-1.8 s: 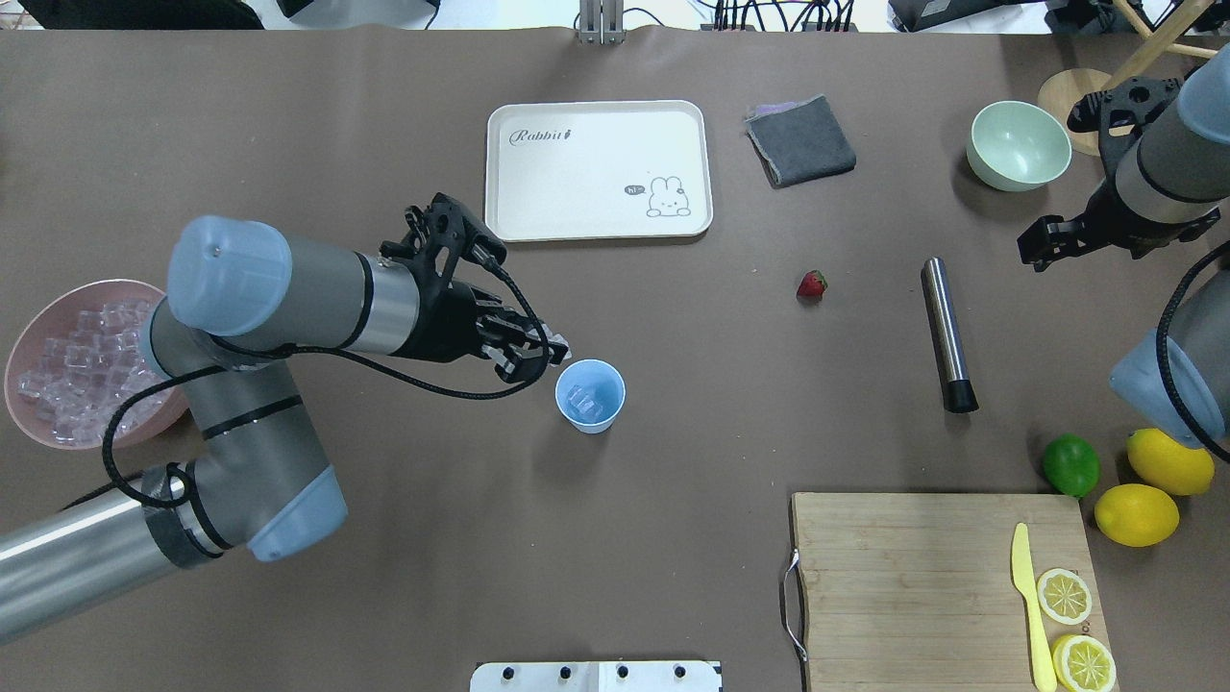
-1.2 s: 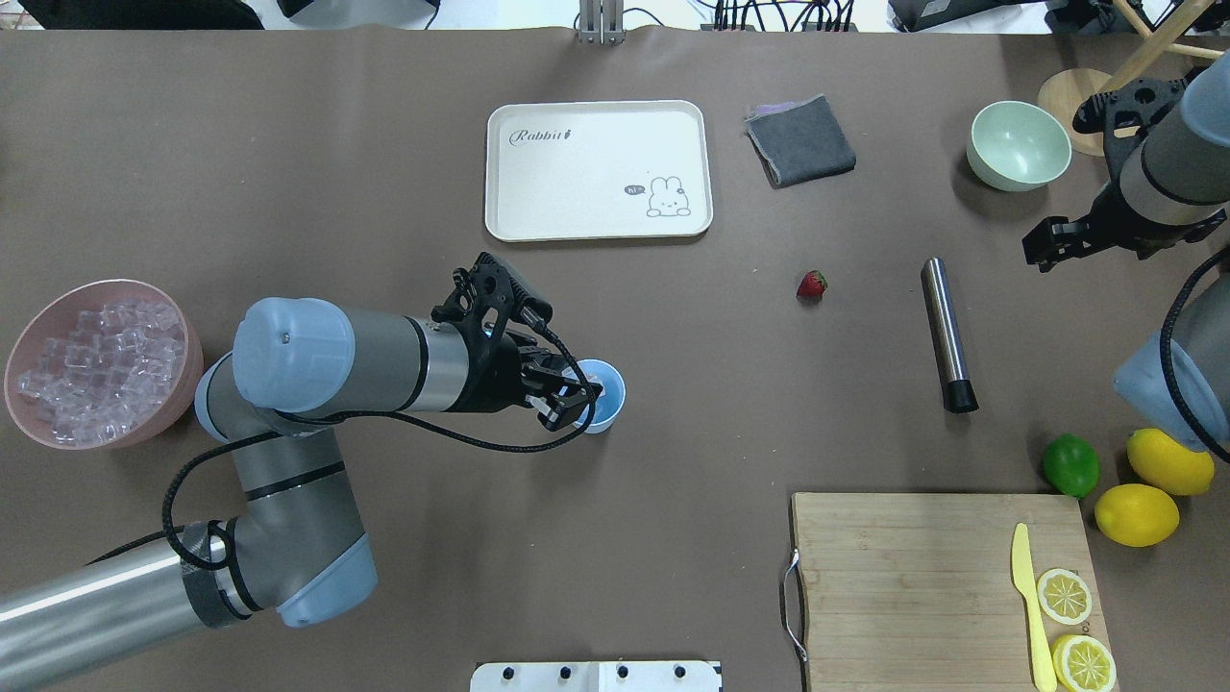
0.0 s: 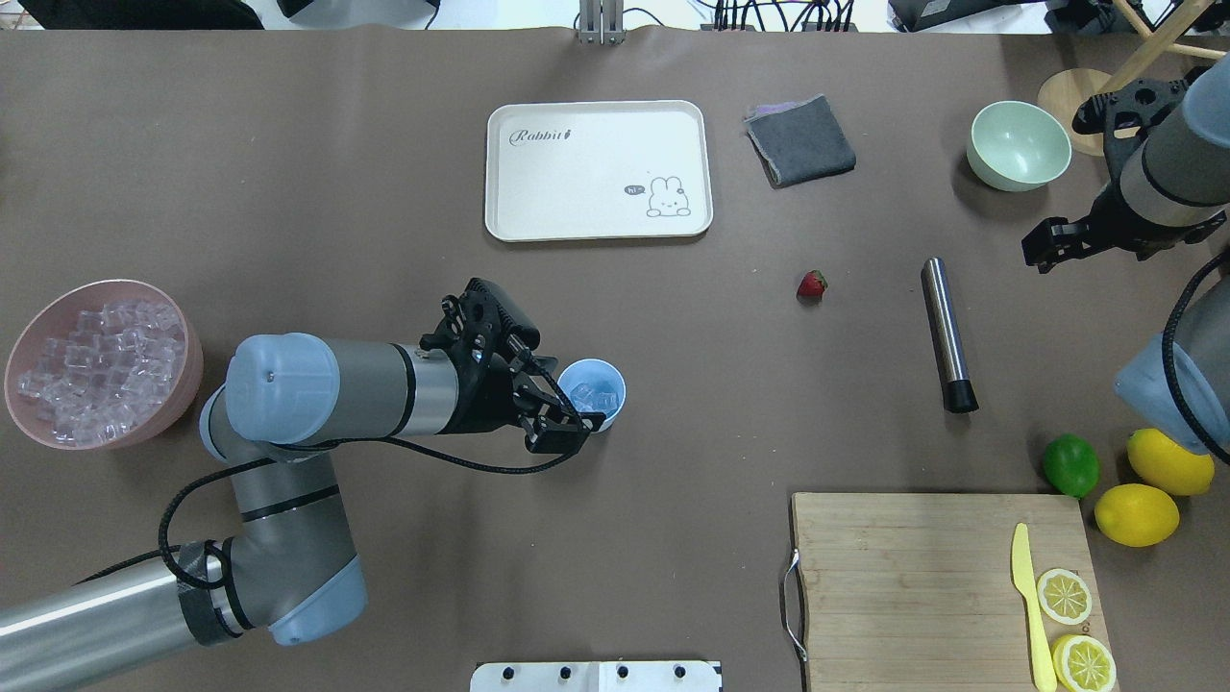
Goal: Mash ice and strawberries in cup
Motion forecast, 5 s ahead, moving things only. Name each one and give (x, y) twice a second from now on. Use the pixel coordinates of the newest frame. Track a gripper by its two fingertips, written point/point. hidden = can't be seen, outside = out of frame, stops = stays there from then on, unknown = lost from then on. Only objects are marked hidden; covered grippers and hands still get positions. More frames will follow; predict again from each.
robot's left gripper: (526, 330)/(571, 380) (409, 220)/(454, 258) (227, 107)/(282, 136) (26, 26)/(98, 52) outside outside outside outside outside outside outside
robot's right gripper: (1037, 261)/(1128, 248) (1018, 245)/(1108, 231) (1001, 229)/(1091, 216) (996, 227)/(1086, 216) (976, 236)/(1063, 224) (904, 245)/(988, 233) (845, 260)/(925, 253) (821, 244)/(893, 244) (816, 253)/(886, 257) (788, 269)/(856, 271) (783, 279)/(851, 277)

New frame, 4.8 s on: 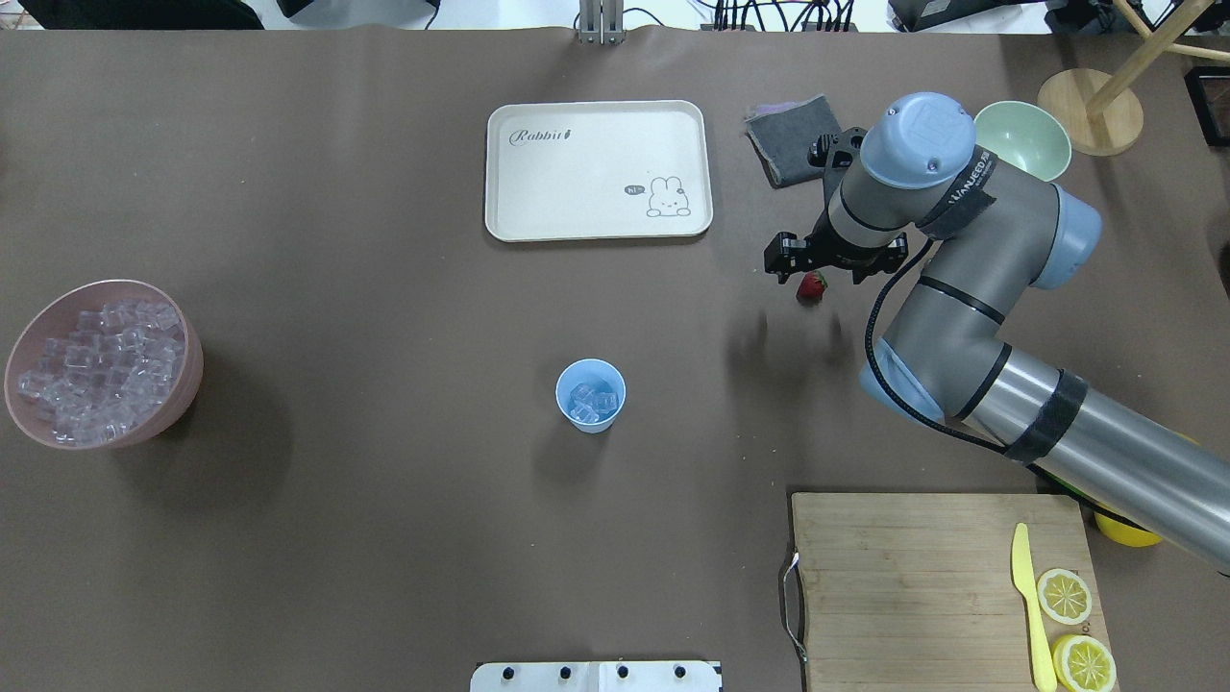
red strawberry: (811, 286) (811, 286) (811, 286) (811, 286) (810, 285) (806, 277) (801, 268) (750, 260) (678, 252) hidden hidden
robot's right gripper: (784, 277)/(852, 276) (781, 281)/(848, 275) (782, 282)/(847, 273) (783, 283)/(843, 274) (785, 286)/(837, 277) (796, 286)/(822, 281) (795, 277)/(817, 273) (752, 257)/(776, 253) (666, 255)/(691, 249) (617, 301)/(643, 292) (589, 347)/(614, 337)

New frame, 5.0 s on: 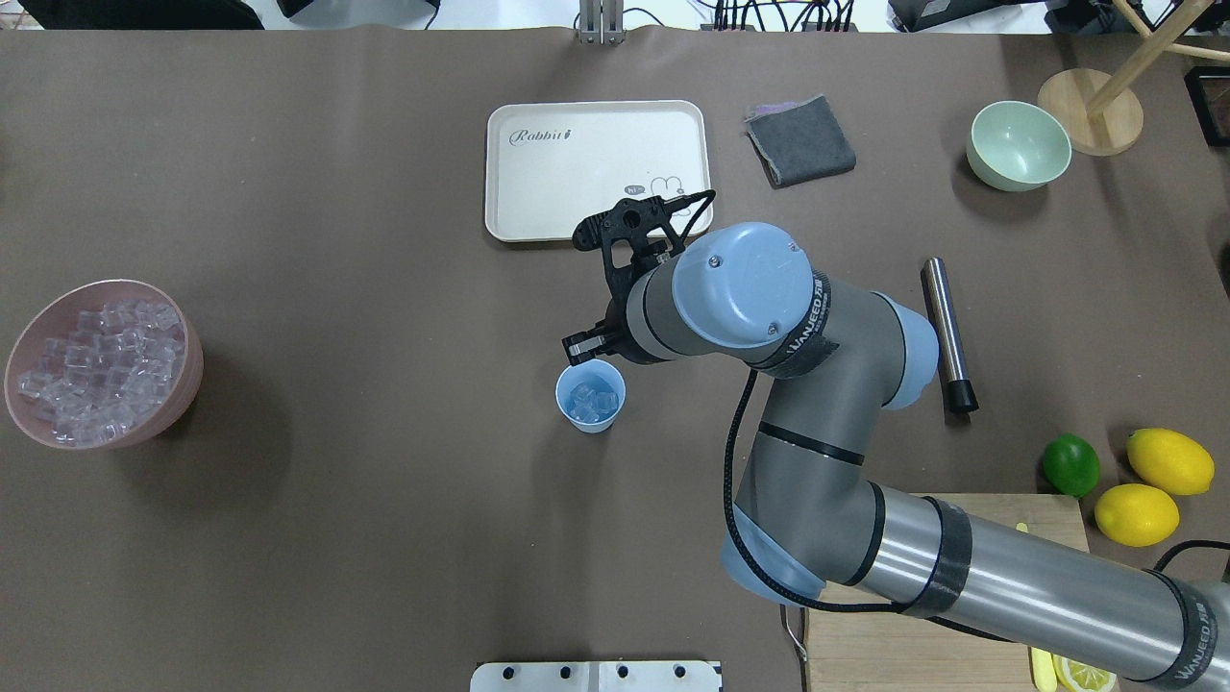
robot's right gripper: (591, 343)/(616, 334) (581, 373)/(605, 363) (569, 385)/(619, 362) (586, 353)/(657, 325) (711, 251)/(783, 234) (853, 210)/(926, 203) (921, 231)/(994, 230) (918, 260)/(989, 256) (920, 284)/(989, 279) (923, 290)/(989, 283) (920, 298)/(975, 292)

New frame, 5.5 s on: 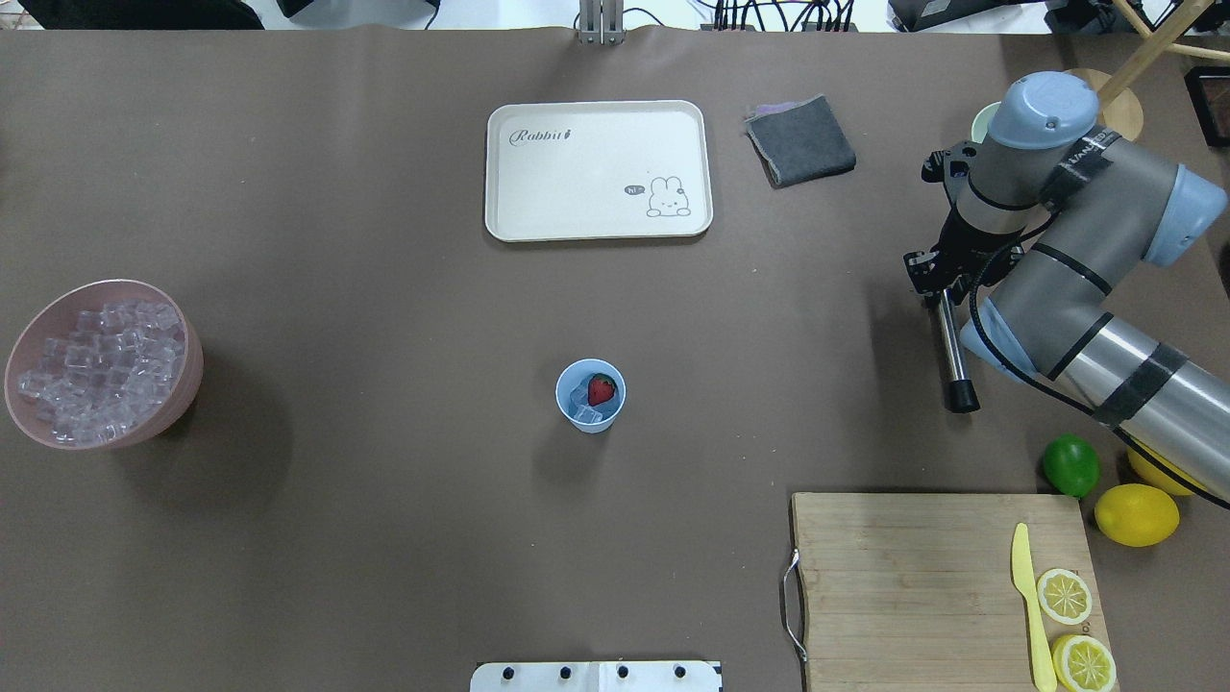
steel muddler with black tip: (949, 334) (942, 317) (924, 248) (887, 170) (802, 100) (730, 125) (657, 149) (595, 179) (605, 240) (609, 283) (604, 305)
robot's right gripper: (924, 301)/(958, 297) (919, 285)/(939, 283) (914, 222)/(935, 220) (869, 123)/(892, 120) (781, 31)/(807, 28) (679, 40)/(706, 36) (602, 72)/(629, 69) (586, 140)/(614, 136) (597, 214)/(625, 211) (606, 252)/(634, 248) (597, 276)/(625, 272)

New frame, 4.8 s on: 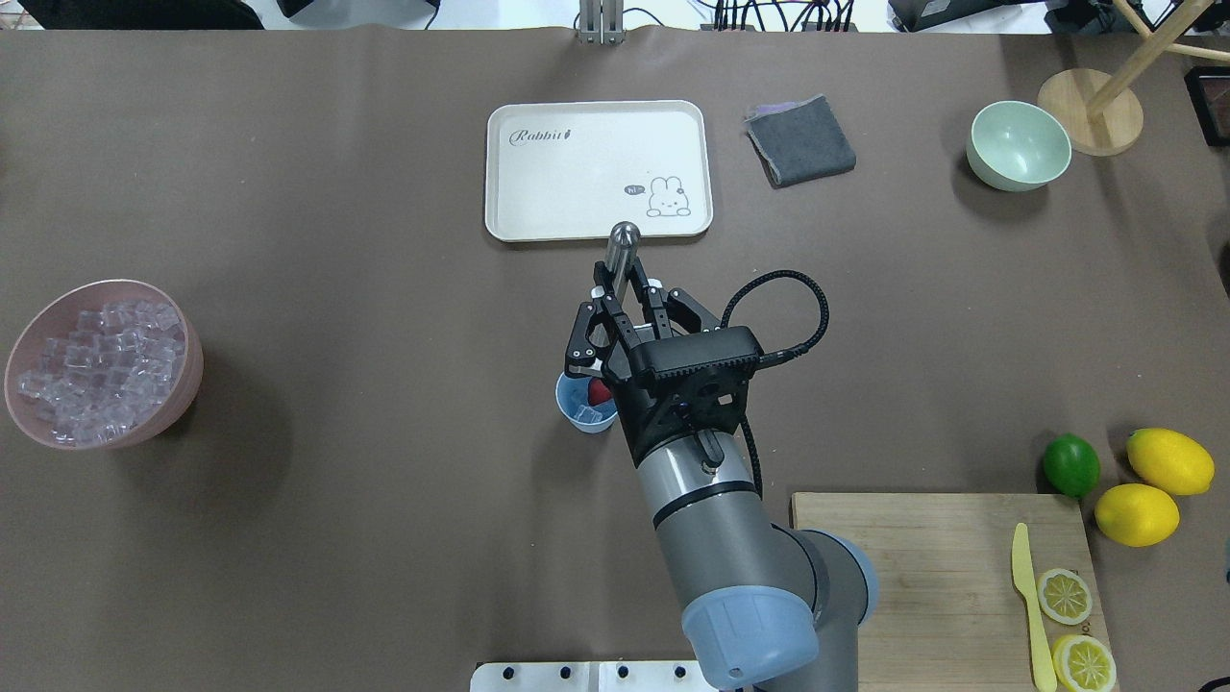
steel muddler with black tip: (605, 298) (602, 316) (599, 334) (597, 344) (596, 348) (593, 334) (591, 331) (589, 340) (588, 344) (587, 338) (587, 332)
robot's right gripper: (601, 266)/(629, 262) (596, 291)/(623, 286) (588, 314)/(615, 309) (587, 323)/(613, 317) (585, 326)/(611, 321) (579, 310)/(607, 304) (575, 308)/(603, 302) (573, 321)/(600, 314) stops

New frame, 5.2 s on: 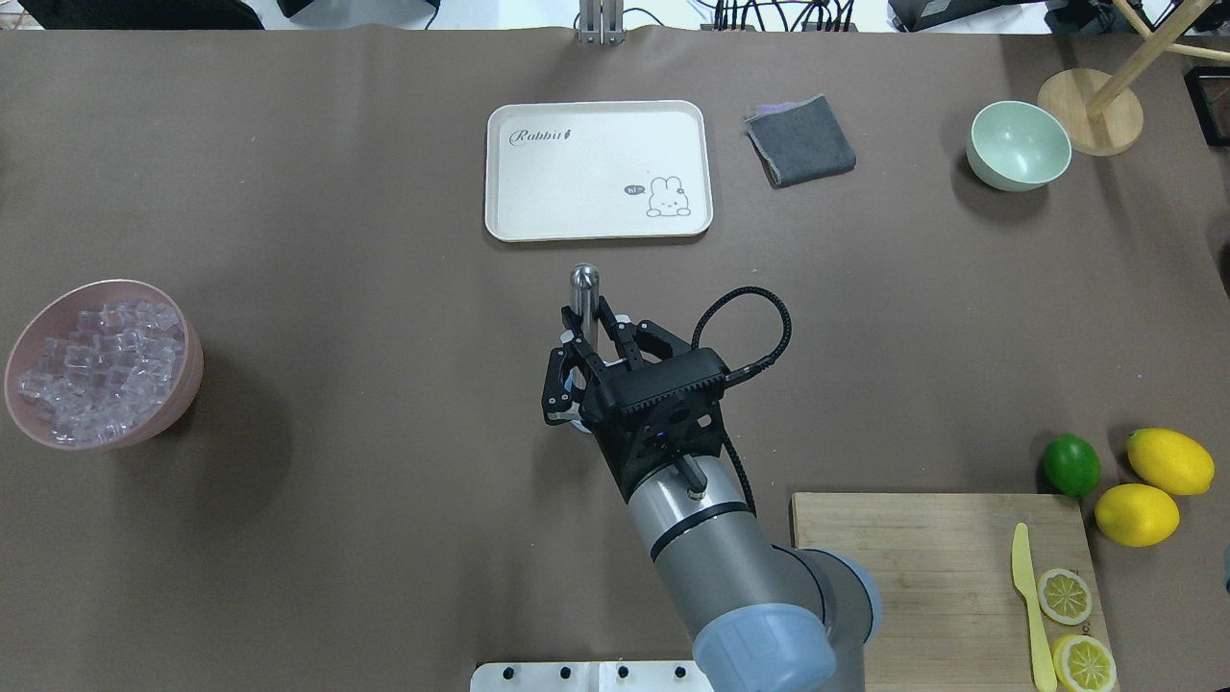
steel muddler with black tip: (586, 329) (620, 249) (689, 188) (790, 186) (898, 197) (949, 247) (949, 299) (953, 317) stops
robot's right gripper: (569, 309)/(595, 301) (605, 217)/(631, 208) (724, 129)/(746, 124) (867, 123)/(886, 122) (933, 169)/(951, 171) (937, 228)/(955, 230) (927, 268)/(945, 269) (932, 279)/(950, 278) (934, 278)/(952, 278) (942, 257)/(985, 258) (967, 211)/(1029, 215)

